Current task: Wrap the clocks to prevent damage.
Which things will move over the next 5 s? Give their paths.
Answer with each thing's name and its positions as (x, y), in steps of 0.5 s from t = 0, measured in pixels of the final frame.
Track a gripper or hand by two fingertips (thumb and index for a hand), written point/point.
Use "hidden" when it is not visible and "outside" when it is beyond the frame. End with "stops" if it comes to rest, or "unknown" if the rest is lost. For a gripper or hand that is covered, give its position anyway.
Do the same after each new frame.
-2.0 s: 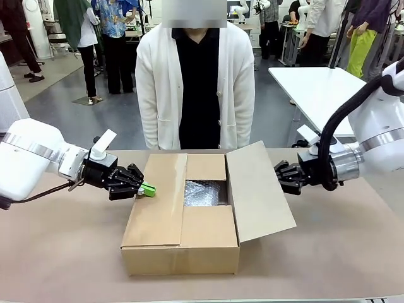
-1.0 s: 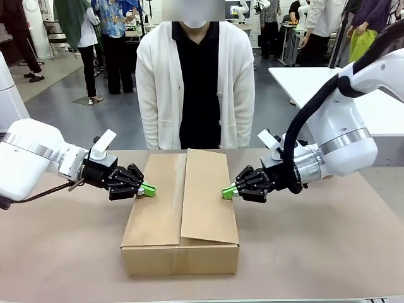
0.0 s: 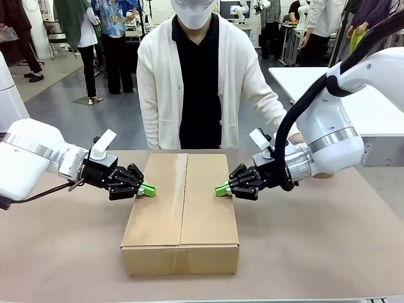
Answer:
roll of brown packing tape: (314, 162) hidden (217, 132) (196, 128) (187, 156) (184, 171) (182, 169) (180, 171) (179, 172) (178, 168) (178, 152)
hand on the left: outside outside (206, 108)/(203, 114) (195, 110)/(194, 116) (185, 151)/(184, 160) (180, 193)/(180, 201) (177, 222)/(177, 230) (177, 243)/(177, 253) (185, 242)/(181, 255) (195, 237)/(184, 255) (199, 231)/(184, 256)
hand on the right: (299, 150)/(309, 151) (294, 145)/(303, 146) (222, 116)/(224, 126) (194, 105)/(202, 119) (182, 133)/(194, 145) (179, 149)/(192, 162) (179, 151)/(192, 164) (179, 155)/(191, 167) (175, 154)/(189, 166) (172, 147)/(187, 159) (176, 134)/(186, 147)

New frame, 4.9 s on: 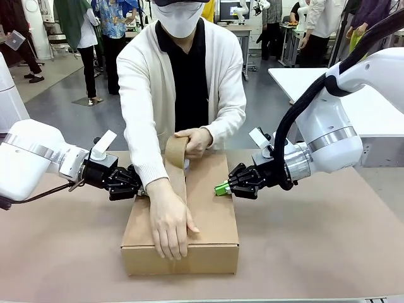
roll of brown packing tape: (177, 153) (180, 149) (181, 140) (183, 140) (187, 145) (186, 152) (186, 152) (189, 151) (243, 148) hidden hidden
hand on the left: (198, 232)/(184, 256) (200, 230)/(185, 255) (200, 230)/(185, 255) (201, 229)/(185, 255) (201, 228)/(185, 255) (200, 228)/(186, 258) (203, 179)/(191, 201) (196, 152)/(200, 165) (189, 157)/(194, 165) (177, 153)/(179, 161) (163, 151)/(160, 158)
hand on the right: (175, 134)/(186, 148) (177, 131)/(188, 143) (177, 121)/(188, 133) (181, 125)/(190, 134) (185, 137)/(194, 144) (185, 146)/(194, 152) (186, 147)/(195, 153) (186, 143)/(194, 151) (238, 138)/(249, 144) (288, 144)/(298, 146) (295, 147)/(305, 149)

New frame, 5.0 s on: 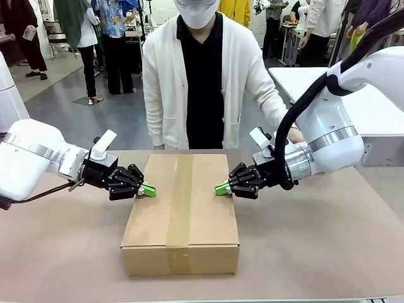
brown cardboard box: (182, 215) (182, 215) (182, 215) (182, 215) (182, 215) (183, 185) (224, 139) (281, 104) (304, 90) (323, 92) (338, 96)
hand on the left: (163, 151)/(160, 158) outside outside (169, 128)/(167, 133) (146, 158)/(143, 170) (154, 135)/(149, 146) (181, 108)/(181, 123) (233, 92)/(243, 103) (269, 86)/(284, 95) (302, 89)/(317, 96) (324, 90)/(335, 98)
hand on the right: (295, 147)/(305, 149) (255, 149)/(261, 154) outside (217, 131)/(220, 137) (227, 156)/(232, 177) (222, 135)/(231, 150) (229, 107)/(239, 115) (251, 85)/(258, 83) (263, 78)/(268, 75) (286, 78)/(290, 76) (303, 79)/(308, 77)
robot's left gripper: (155, 193)/(155, 193) (154, 193)/(154, 193) (110, 167)/(110, 167) (48, 129)/(48, 129) (45, 127)/(45, 126) (45, 127)/(45, 126) (45, 127)/(45, 126) (23, 124)/(43, 106) (29, 126)/(44, 112) (23, 127)/(45, 109) (22, 127)/(45, 109)
robot's right gripper: (216, 191)/(216, 192) (216, 190)/(216, 191) (253, 144)/(253, 144) (314, 114)/(314, 115) (314, 117)/(314, 117) (315, 115)/(315, 115) (315, 115)/(315, 115) (321, 103)/(323, 123) (321, 110)/(322, 127) (324, 109)/(326, 130) (325, 110)/(328, 131)

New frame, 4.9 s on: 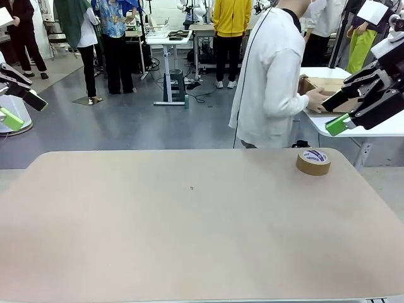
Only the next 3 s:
brown cardboard box: (336, 95) (342, 97) (348, 98) stops
hand on the left: (323, 89)/(333, 97) (328, 93)/(341, 104) (332, 96)/(347, 108) (330, 95)/(347, 104) stops
hand on the right: (302, 78)/(307, 76) (309, 80)/(311, 82) (316, 81)/(314, 87) stops
robot's left gripper: (22, 128)/(45, 109) (23, 126)/(45, 107) (21, 124)/(46, 106) (19, 119)/(39, 103) (6, 115)/(21, 100) stops
robot's right gripper: (325, 109)/(328, 131) (326, 110)/(329, 132) (323, 111)/(333, 133) (345, 109)/(361, 124) (340, 110)/(350, 127) stops

